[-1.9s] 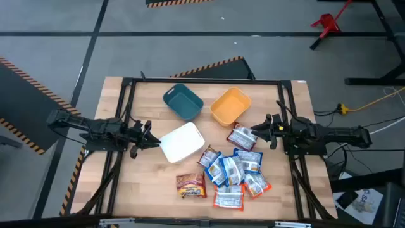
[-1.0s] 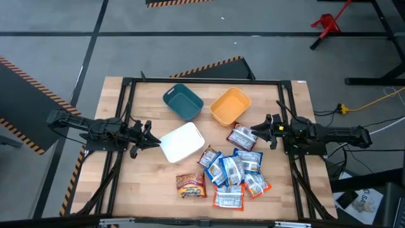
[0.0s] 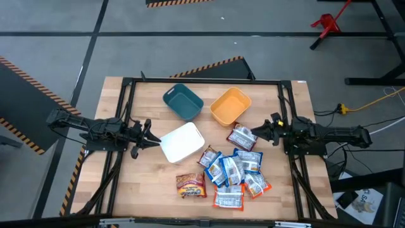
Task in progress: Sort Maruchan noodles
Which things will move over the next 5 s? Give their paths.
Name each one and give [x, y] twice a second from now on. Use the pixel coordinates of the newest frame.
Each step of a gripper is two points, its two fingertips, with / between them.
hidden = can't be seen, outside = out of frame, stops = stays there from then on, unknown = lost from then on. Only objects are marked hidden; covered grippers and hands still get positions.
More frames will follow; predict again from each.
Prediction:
robot's left gripper: [161, 141]/[160, 143] [161, 137]/[160, 140] [159, 135]/[157, 137] [159, 134]/[158, 136] [159, 132]/[158, 134] [160, 131]/[159, 133] [160, 131]/[159, 133] [160, 131]/[159, 133] [160, 130]/[160, 132] [161, 126]/[160, 128] [160, 123]/[160, 125]
robot's right gripper: [251, 133]/[250, 131] [254, 120]/[253, 119] [252, 128]/[258, 121] [249, 140]/[254, 128] [253, 136]/[256, 124] [248, 137]/[250, 125] [249, 134]/[250, 131] [253, 134]/[253, 134] [242, 135]/[243, 130] [241, 141]/[244, 129] [244, 137]/[246, 130]

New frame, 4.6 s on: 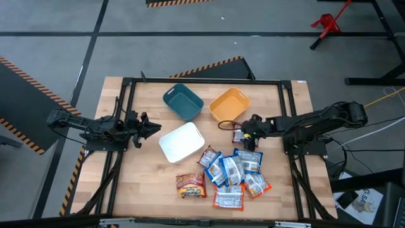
dark red noodle packet: [246, 136] [247, 136] [248, 136] [242, 136] [220, 110] [180, 101] [180, 101] [182, 104] stops
robot's right gripper: [240, 140]/[244, 129] [244, 136]/[246, 131] [245, 136]/[245, 136] [238, 133]/[238, 133] [215, 106]/[215, 106] [180, 98]/[180, 98] [179, 94]/[179, 94] [182, 97]/[182, 97] [179, 100]/[183, 93] [226, 110]/[231, 102] [233, 161]/[244, 152]

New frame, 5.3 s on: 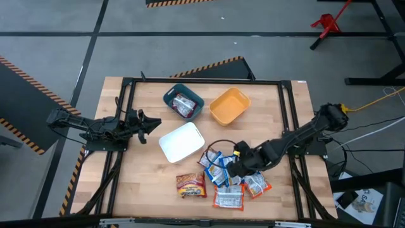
blue noodle packet: [232, 170] [234, 172] [236, 173] [231, 151] [229, 125] [231, 103] [232, 103] [232, 107] stops
robot's left gripper: [160, 120]/[161, 121] [161, 120]/[161, 122] [160, 119]/[161, 121] [160, 119]/[161, 120] [159, 116]/[160, 117] [158, 113]/[158, 114] stops
robot's right gripper: [228, 169]/[241, 163] [233, 171]/[244, 164] [240, 171]/[240, 170] [238, 157]/[238, 157] [232, 121]/[232, 121] [236, 101]/[236, 101] [238, 105]/[238, 105] [236, 102]/[240, 105] [231, 129]/[236, 125] [243, 156]/[246, 147] [247, 167]/[250, 152]

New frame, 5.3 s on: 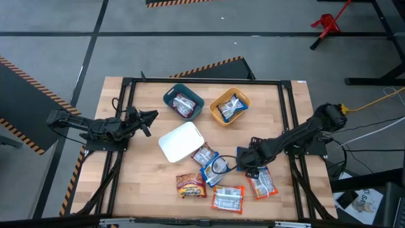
blue noodle packet: [251, 159] [251, 158] [249, 158] [247, 158] [245, 158] [245, 158] [243, 158] [241, 160] [240, 159] [239, 156] [238, 156]
robot's right gripper: [248, 167]/[251, 153] [249, 163]/[251, 157] [247, 162]/[247, 162] [237, 145]/[237, 145] [240, 151]/[241, 146] [241, 164]/[249, 153] [245, 160]/[246, 159] [239, 156]/[239, 156] [237, 151]/[238, 149] [234, 157]/[243, 149] [233, 161]/[241, 153]

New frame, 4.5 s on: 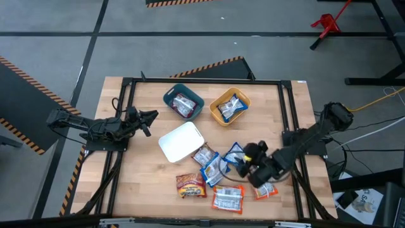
blue noodle packet: [239, 156] [238, 156] [238, 156] [236, 158] [235, 145] [232, 121] [229, 110] stops
robot's right gripper: [234, 157]/[243, 149] [233, 161]/[241, 153] [237, 157]/[237, 156] [235, 159]/[235, 159] [233, 148]/[233, 147] [230, 118]/[230, 118] [230, 104]/[230, 104] [229, 96]/[229, 96] [230, 141]/[230, 141] [218, 174]/[212, 162] [216, 181]/[208, 167]

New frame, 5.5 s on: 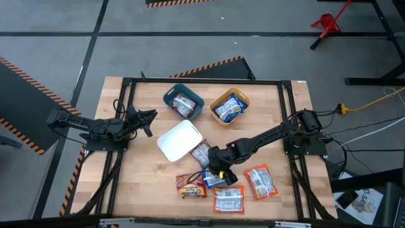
blue noodle packet: [216, 174] [218, 165] [220, 156] [226, 136] [235, 106] [232, 104] [232, 105] [227, 106] stops
robot's right gripper: [217, 175]/[212, 167] [214, 170]/[214, 170] [214, 165]/[214, 165] [224, 123]/[224, 123] [232, 99]/[232, 99] [228, 104]/[228, 104] [227, 105]/[225, 103] [222, 101]/[220, 92] [237, 136]/[238, 129] [249, 188]/[258, 180] [256, 186]/[268, 181]

